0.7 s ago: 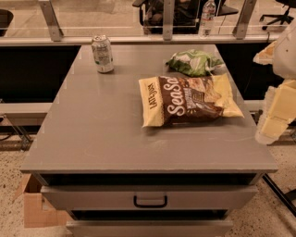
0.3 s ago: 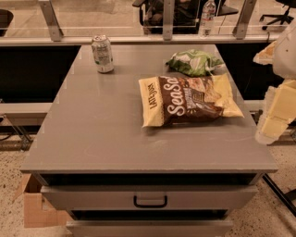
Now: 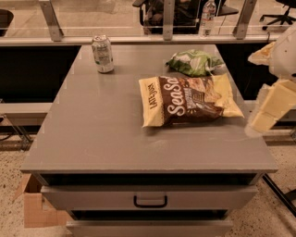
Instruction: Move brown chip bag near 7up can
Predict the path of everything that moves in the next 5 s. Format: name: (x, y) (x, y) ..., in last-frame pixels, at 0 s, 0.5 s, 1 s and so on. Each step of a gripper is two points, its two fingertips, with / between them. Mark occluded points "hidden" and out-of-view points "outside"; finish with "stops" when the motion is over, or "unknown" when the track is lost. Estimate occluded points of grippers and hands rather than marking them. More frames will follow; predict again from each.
brown chip bag: (189, 100) (189, 100) (189, 100) (189, 100) (189, 100) (188, 100) (188, 99) (183, 90) (177, 75) (173, 62) (164, 55)
robot gripper: (250, 133)/(249, 59) (236, 127)/(237, 62) (223, 125)/(226, 65) (209, 127)/(216, 68) (196, 128)/(206, 71) (191, 124)/(200, 83) (189, 113)/(194, 96) (189, 91)/(191, 85) (182, 67)/(185, 61) (175, 50)/(178, 44) (166, 41)/(169, 36)

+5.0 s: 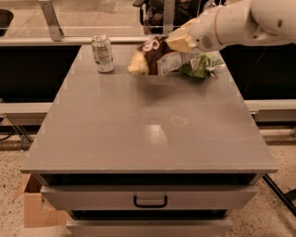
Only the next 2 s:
brown chip bag: (164, 55) (156, 54) (150, 54) (147, 59) (150, 72)
robot gripper: (166, 41)/(169, 36) (156, 40)/(158, 35) (148, 39)/(151, 34) (143, 44)/(149, 31) (140, 58)/(155, 22)

